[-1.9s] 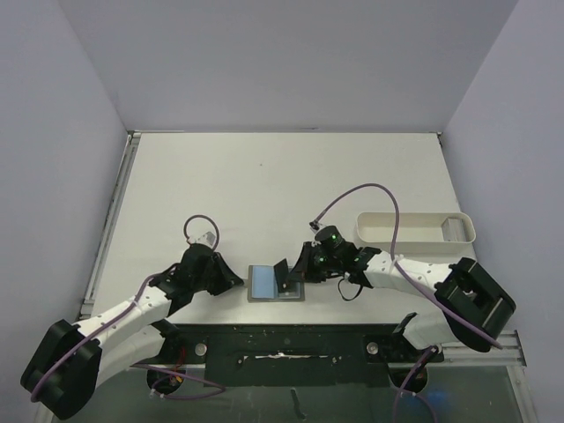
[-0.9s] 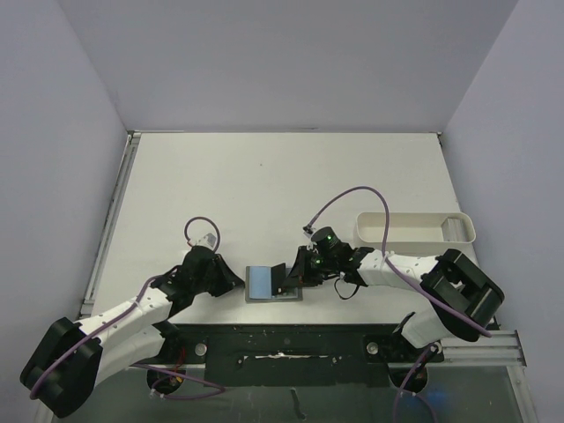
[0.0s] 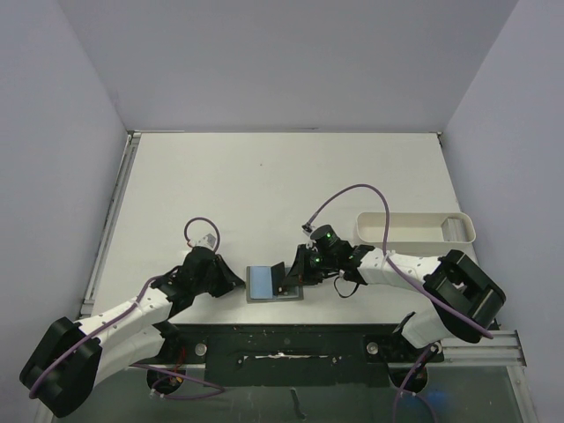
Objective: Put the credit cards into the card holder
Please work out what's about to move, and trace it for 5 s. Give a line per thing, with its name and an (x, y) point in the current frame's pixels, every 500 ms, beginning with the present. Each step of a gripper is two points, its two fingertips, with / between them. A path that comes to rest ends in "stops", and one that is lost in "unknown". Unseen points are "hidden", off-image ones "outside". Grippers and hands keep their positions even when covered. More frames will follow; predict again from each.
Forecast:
robot's left gripper: (244, 283)/(244, 283) (244, 284)/(244, 284) (244, 284)/(244, 284) (246, 284)/(246, 284) (247, 285)/(247, 285) (248, 286)/(248, 286) (247, 288)/(247, 288) (247, 288)/(247, 288) (252, 267)/(256, 266) (258, 273)/(258, 273) (258, 281)/(258, 281)
robot's right gripper: (285, 284)/(285, 284) (284, 284)/(284, 284) (284, 288)/(284, 288) (282, 288)/(282, 288) (278, 285)/(281, 286) (277, 279)/(286, 281) (273, 280)/(285, 282) stops

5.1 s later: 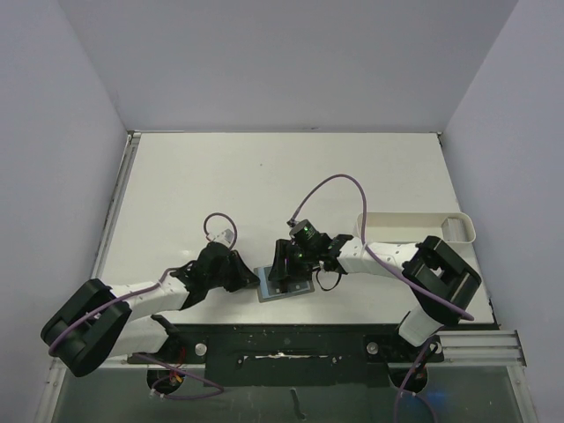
robot's left gripper: (259, 280)/(259, 280) (259, 280)/(259, 280) (259, 279)/(259, 279) (259, 280)/(259, 280) (258, 279)/(258, 279) (253, 278)/(253, 278) (254, 278)/(254, 278) (251, 276)/(254, 275) (246, 260)/(259, 257) (239, 254)/(256, 256) (234, 252)/(253, 257)
robot's right gripper: (271, 279)/(284, 280) (264, 278)/(277, 279) (268, 275)/(283, 276) (268, 276)/(281, 277) (260, 279)/(272, 280) (265, 274)/(279, 274) (263, 277)/(275, 277) (263, 277)/(276, 276) (301, 233)/(317, 234) (387, 207)/(405, 209) (439, 221)/(456, 223)

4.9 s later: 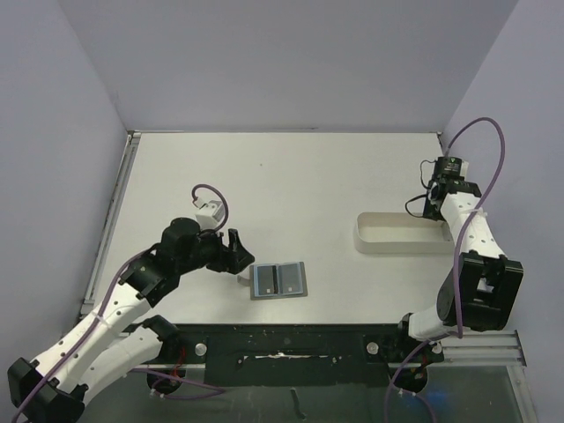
silver credit card: hidden hidden hidden hidden hidden hidden hidden hidden (386, 199) (337, 206) (285, 215)
robot's left gripper: (235, 252)/(253, 257) (232, 250)/(250, 257) (229, 249)/(248, 256) (228, 248)/(247, 255) (228, 248)/(247, 255) (227, 248)/(247, 255) (227, 247)/(247, 255) (227, 247)/(247, 255) (227, 248)/(247, 254) (236, 247)/(253, 246) (250, 225)/(261, 220)
robot's right gripper: (438, 220)/(455, 222) (436, 224)/(452, 227) (439, 231)/(454, 232) (449, 235)/(455, 235) (453, 234)/(453, 234) (452, 233)/(452, 233) (455, 224)/(455, 224) (454, 216)/(454, 216) (420, 201)/(420, 201) (339, 209)/(339, 209) (287, 218)/(287, 218)

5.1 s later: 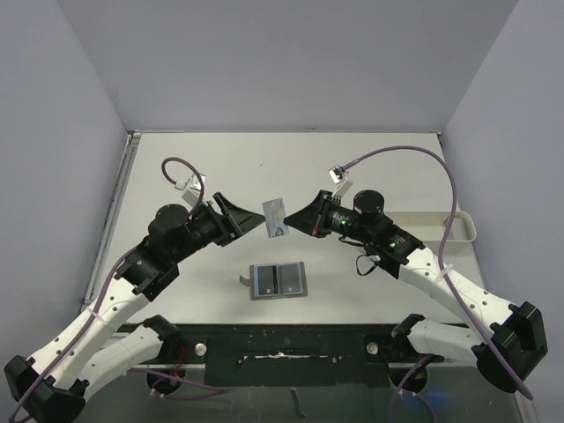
silver credit card: (275, 218) (274, 215) (277, 222) (275, 235) (270, 257) (271, 274) (271, 277) stops
robot's left gripper: (254, 222)/(263, 217) (265, 222)/(268, 218) (267, 218)/(267, 218) (266, 231)/(266, 231) (263, 257)/(263, 257) (266, 270)/(266, 270) (265, 273)/(265, 273) stops
robot's right gripper: (285, 220)/(285, 220) (284, 218)/(284, 218) (286, 226)/(286, 226) (299, 241)/(308, 242) (308, 255)/(316, 256) (298, 268)/(305, 268) (295, 273)/(298, 273) stops

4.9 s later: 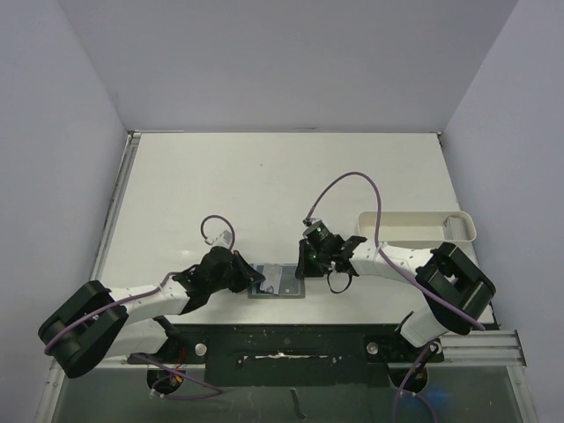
silver credit card: (271, 279) (273, 279) (275, 279) (275, 278) (278, 282) (279, 283) (283, 284) (286, 283) (287, 282) stops
robot's left gripper: (264, 278)/(264, 278) (266, 277)/(266, 277) (268, 277)/(268, 277) (269, 275)/(269, 275) (271, 281)/(271, 281) (272, 281)/(272, 281) (276, 283)/(280, 282) (281, 283)/(285, 282) (283, 282)/(288, 281) (281, 283)/(287, 281) (285, 282)/(289, 281)
robot's right gripper: (298, 275)/(299, 275) (299, 278)/(301, 278) (300, 278)/(302, 278) (300, 278)/(301, 278) (299, 278)/(301, 279) (301, 278)/(305, 279) (306, 287)/(310, 288) (305, 287)/(308, 287) (303, 287)/(306, 287) stops

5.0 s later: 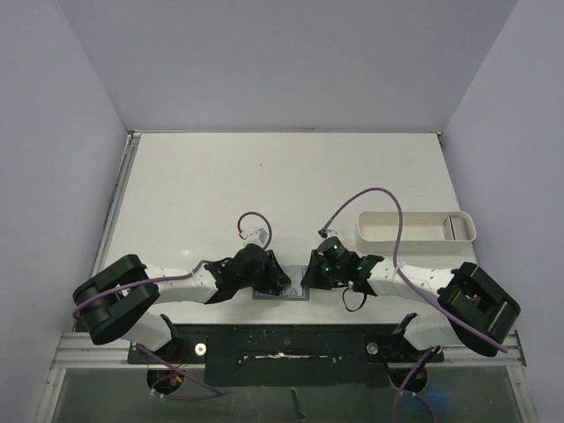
robot's left gripper: (285, 282)/(289, 281) (268, 271)/(278, 268) (245, 274)/(258, 270) (241, 283)/(254, 280) (247, 286)/(250, 285) (250, 285)/(252, 285) (259, 287)/(261, 287) (260, 286)/(262, 285) (247, 276)/(252, 273) (238, 273)/(242, 271) (248, 274)/(251, 273)
robot's right gripper: (302, 284)/(304, 284) (298, 278)/(305, 279) (290, 275)/(311, 278) (287, 274)/(310, 278) (280, 274)/(302, 278) (278, 268)/(299, 272) (270, 261)/(288, 266) (264, 267)/(280, 272) (266, 269)/(276, 272) (264, 272)/(273, 273) (278, 270)/(288, 267)

